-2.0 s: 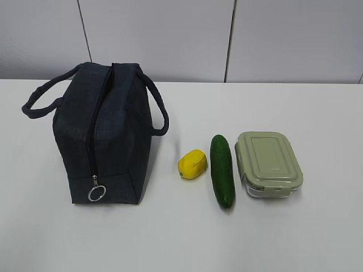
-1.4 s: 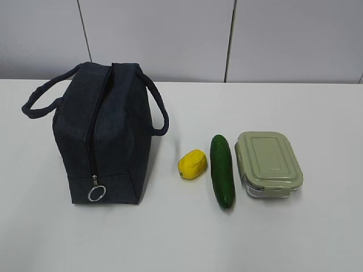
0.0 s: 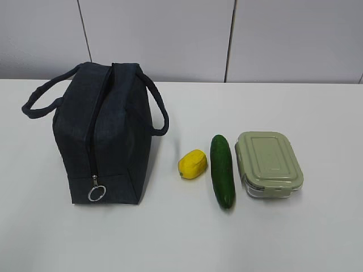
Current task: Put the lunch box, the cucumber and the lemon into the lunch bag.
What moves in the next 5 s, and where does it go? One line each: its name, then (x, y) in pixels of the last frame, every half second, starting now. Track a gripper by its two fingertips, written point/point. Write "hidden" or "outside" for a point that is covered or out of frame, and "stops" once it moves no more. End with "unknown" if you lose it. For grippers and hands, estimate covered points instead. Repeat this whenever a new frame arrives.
green-lidded lunch box: (269, 164) (269, 164) (269, 164) (269, 164) (269, 164) (269, 164) (269, 164) (269, 164) (268, 164) (254, 167) (256, 173)
green cucumber: (222, 171) (222, 171) (222, 171) (222, 171) (222, 171) (222, 171) (222, 171) (222, 171) (222, 171) (212, 169) (208, 169)
yellow lemon: (192, 164) (192, 164) (192, 164) (192, 164) (192, 164) (192, 164) (192, 164) (192, 164) (192, 164) (190, 164) (183, 165)
robot's right gripper: outside outside (301, 177)/(310, 182) (309, 122)/(316, 133) (314, 132)/(327, 151) (307, 138)/(319, 154) (299, 147)/(309, 161) (285, 157)/(295, 169) (277, 157)/(287, 169) (264, 162)/(273, 173) (265, 163)/(270, 170)

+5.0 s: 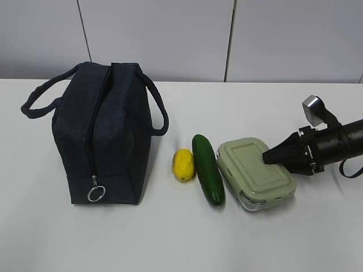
dark blue lunch bag: (103, 133) (103, 133) (103, 133) (103, 133) (101, 133) (96, 129) (87, 119) (84, 122) (83, 123) (93, 129) (85, 120)
green-lidded lunch box: (256, 173) (256, 173) (256, 173) (255, 172) (255, 172) (255, 170) (255, 155) (244, 134) (205, 102) (158, 84) (145, 91)
robot's left gripper: outside outside outside (32, 114)/(51, 111) (56, 130)/(73, 127) (65, 123)/(65, 123) (55, 111)/(55, 111) (51, 114)/(51, 114) (50, 115)/(50, 115) (70, 120)/(70, 120) (73, 102)/(73, 102)
robot's right gripper: (265, 163)/(270, 170) (265, 162)/(270, 170) (265, 162)/(270, 170) (265, 162)/(270, 170) (265, 162)/(270, 170) (266, 159)/(271, 167) (270, 145)/(277, 154) (260, 125)/(267, 134) (219, 85)/(226, 94) (168, 65)/(176, 76) (160, 75)/(168, 86)

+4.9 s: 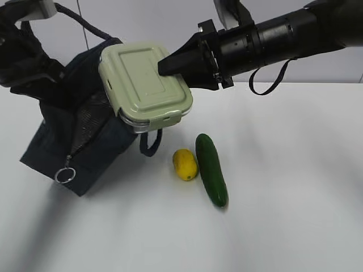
dark blue lunch bag: (86, 120) (81, 121) (91, 128) (101, 136) (86, 146) (87, 147) (87, 148) (86, 149) stops
green-lidded lunch box: (146, 86) (142, 114) (131, 118) (120, 122) (92, 147) (92, 150) (91, 153) (90, 157) (89, 158) (92, 158) (92, 159)
robot's left gripper: (73, 105)/(73, 105) (77, 102)/(77, 102) (84, 103)/(85, 103) (92, 112)/(92, 112) (96, 124)/(96, 124) (99, 127)/(99, 127) (108, 130)/(108, 130) (109, 130)/(109, 130) (108, 131)/(108, 131) (109, 131)/(109, 131) (106, 136)/(106, 136)
robot's right gripper: (161, 69)/(170, 80) (156, 97)/(165, 106) (151, 102)/(160, 112) (132, 102)/(142, 110) (101, 123)/(113, 131) (101, 126)/(113, 133) (106, 130)/(118, 135) (103, 143)/(115, 149) (97, 141)/(113, 149) (153, 110)/(166, 118) (201, 126)/(220, 126)

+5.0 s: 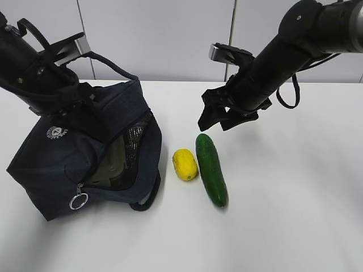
green cucumber: (211, 169) (211, 169) (210, 168) (205, 157) (182, 144) (154, 151) (134, 155) (122, 155) hidden hidden hidden
robot's right gripper: (201, 126)/(220, 126) (194, 137)/(213, 137) (194, 152)/(212, 152) (191, 138)/(204, 138) (161, 119)/(172, 124) (134, 129)/(145, 134) (112, 119)/(121, 127) (101, 110)/(110, 119) (99, 106)/(110, 121) (149, 104)/(160, 115) (179, 136)/(196, 138)

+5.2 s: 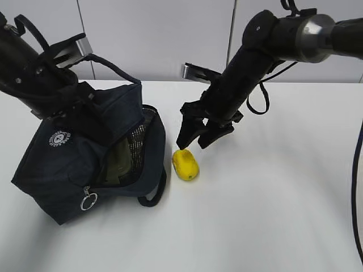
yellow lemon: (185, 164) (185, 164) (186, 164) (185, 160) (159, 129) (140, 127) (135, 131) (133, 129) (128, 166) (127, 169) (126, 170)
robot's right gripper: (180, 144)/(198, 144) (173, 155)/(192, 150) (176, 166)/(194, 160) (179, 164)/(192, 161) (149, 131)/(161, 135) (128, 124)/(140, 130) (124, 125)/(138, 131) (122, 123)/(135, 130) (125, 127)/(138, 134) (163, 117)/(176, 125) (164, 132)/(176, 139)

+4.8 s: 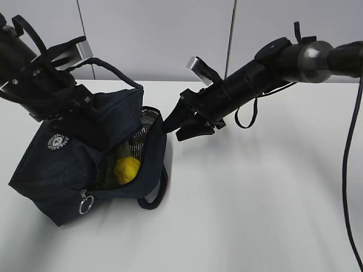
dark blue lunch bag: (90, 155) (89, 156) (90, 155) (110, 149) (164, 135) (181, 131) (187, 131) (187, 143) stops
green-lidded lunch box: (97, 160) (96, 161) (97, 161) (104, 160) hidden hidden hidden hidden hidden hidden hidden
yellow lemon: (127, 169) (126, 171) (125, 172) (133, 163) hidden hidden hidden hidden hidden hidden hidden
robot's left gripper: (106, 145)/(106, 145) (106, 145)/(106, 145) (104, 146)/(104, 146) (111, 143)/(111, 143) (161, 135)/(161, 135) (166, 129)/(166, 129) (174, 133)/(174, 133) (172, 145)/(175, 144) (165, 147)/(179, 140) (143, 116)/(158, 113) (111, 64)/(126, 65)
robot's right gripper: (164, 128)/(177, 135) (153, 139)/(166, 147) (151, 145)/(153, 145) (160, 116)/(160, 116) (192, 81)/(193, 81) (208, 73)/(209, 73) (212, 77)/(212, 77) (201, 89)/(204, 90) (192, 80)/(207, 85) outside outside

